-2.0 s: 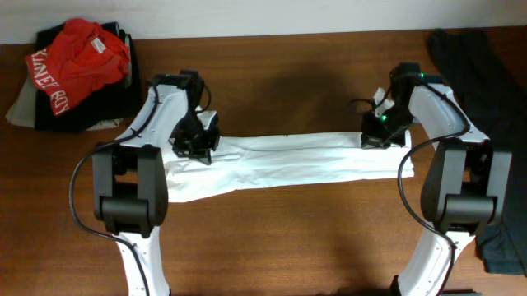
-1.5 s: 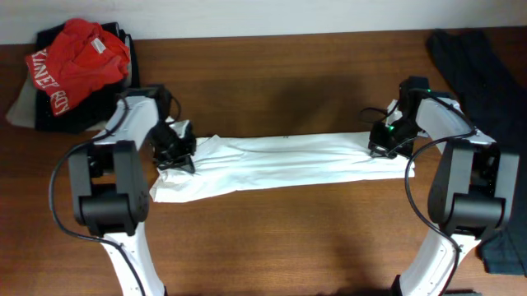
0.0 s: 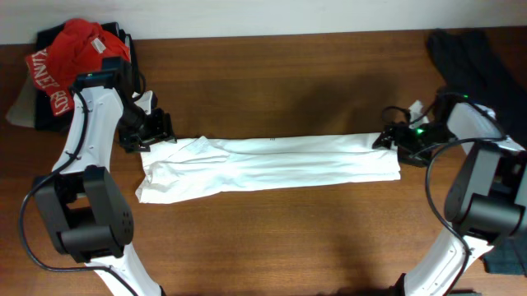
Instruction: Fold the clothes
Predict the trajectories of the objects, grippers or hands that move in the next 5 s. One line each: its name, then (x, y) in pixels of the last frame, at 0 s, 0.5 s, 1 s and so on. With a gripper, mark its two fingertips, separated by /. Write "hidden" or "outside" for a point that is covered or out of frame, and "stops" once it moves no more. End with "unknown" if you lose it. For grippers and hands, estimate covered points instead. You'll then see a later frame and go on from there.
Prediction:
white T-shirt: (263, 164) (275, 164) (281, 164) (260, 164) (252, 165) stops
robot's right gripper: (373, 147)/(396, 159) (387, 158)/(388, 158) (380, 148)/(381, 149) (327, 154)/(327, 154) (290, 151)/(290, 151) (267, 153)/(290, 154) (296, 149)/(300, 149) (308, 163)/(309, 163) (297, 133)/(330, 143) (374, 114)/(401, 136) (375, 114)/(402, 137)

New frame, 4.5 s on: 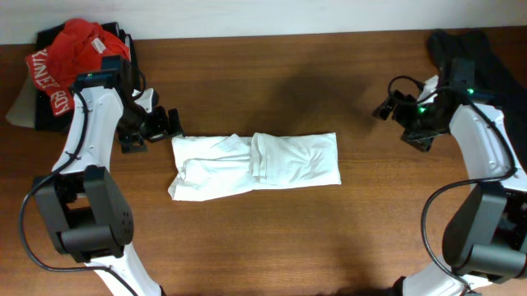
white T-shirt: (252, 164) (252, 164) (252, 164) (252, 164) (252, 164) (248, 165) (244, 165) (225, 157) (245, 160) (249, 160) (258, 158)
robot's left gripper: (149, 148)/(184, 135) (149, 148)/(184, 135) (128, 149)/(161, 133) (150, 167)/(178, 150) (167, 170)/(190, 152) (190, 173)/(205, 163) (191, 174)/(191, 174) (166, 147)/(166, 147) (205, 147)/(205, 147) (207, 132)/(207, 132) (233, 130)/(234, 130)

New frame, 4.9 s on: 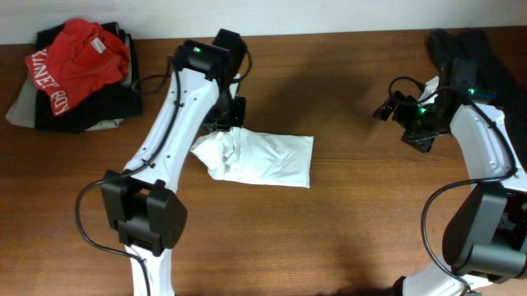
white T-shirt: (256, 157) (263, 160) (267, 160) (270, 161) (271, 161) (271, 162) (273, 162) (283, 162) (283, 162) (284, 161) (287, 160)
robot's left gripper: (226, 130)/(226, 130) (256, 144)/(257, 144) (274, 152)/(276, 153) (278, 154)/(284, 155) (278, 154)/(291, 157) (280, 140)/(294, 144) (284, 149)/(297, 152) (305, 138)/(318, 142) (296, 150)/(309, 155) (295, 157)/(299, 158) (300, 147)/(301, 147)

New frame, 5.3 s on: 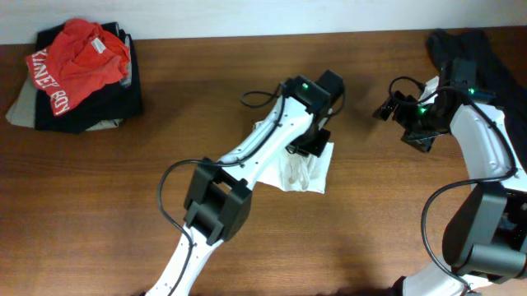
white T-shirt: (290, 159) (299, 162) (302, 164) (301, 164) (301, 164) (301, 164) (301, 164) (303, 164) stops
robot's left gripper: (305, 154)/(306, 154) (315, 161)/(328, 167) (291, 145)/(306, 151) (300, 183)/(300, 183) (328, 192)/(328, 192) (327, 185)/(327, 185) (313, 130)/(313, 130) (326, 140)/(326, 140) (339, 156)/(339, 156) (288, 104)/(311, 106) (233, 123)/(259, 120)

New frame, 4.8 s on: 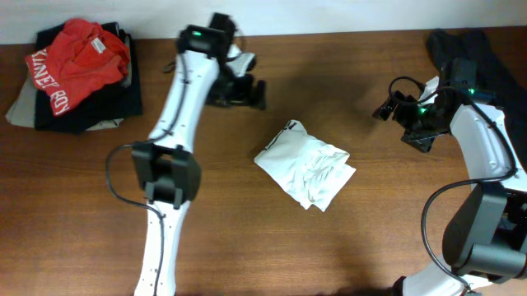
white T-shirt: (306, 165) (306, 165) (307, 166) (315, 170) (324, 166) (317, 146) (252, 114) (175, 88) (142, 62) (107, 41) (81, 39)
robot's left gripper: (232, 107)/(264, 108) (247, 134)/(270, 132) (273, 151)/(294, 150) (287, 151)/(304, 153) (303, 158)/(308, 160) (292, 135)/(293, 135) (225, 110)/(226, 110) (144, 87)/(145, 87) (117, 63)/(118, 63) (82, 43)/(83, 42) (49, 45)/(49, 45)

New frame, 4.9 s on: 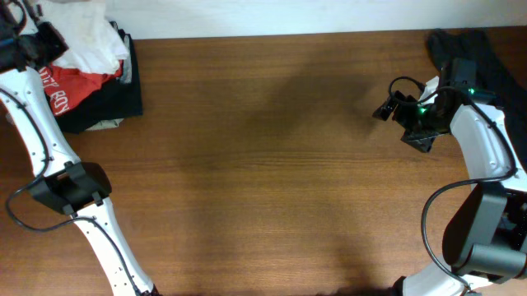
white T-shirt: (83, 36) (70, 49) (72, 56) (74, 55) (71, 57) stops
robot's left gripper: (57, 43)/(58, 42) (38, 64)/(45, 59) (20, 73)/(36, 60) (23, 39)/(23, 39) (56, 58)/(56, 58) (12, 18)/outside (43, 50)/(67, 17) stops
robot's right gripper: (375, 114)/(402, 137) (375, 114)/(402, 137) (375, 114)/(402, 137) (375, 114)/(402, 137) (375, 114)/(402, 137) (372, 112)/(397, 135) (388, 111)/(418, 131) (407, 148)/(447, 164) (407, 152)/(447, 170) (407, 156)/(447, 175) (391, 163)/(436, 163)

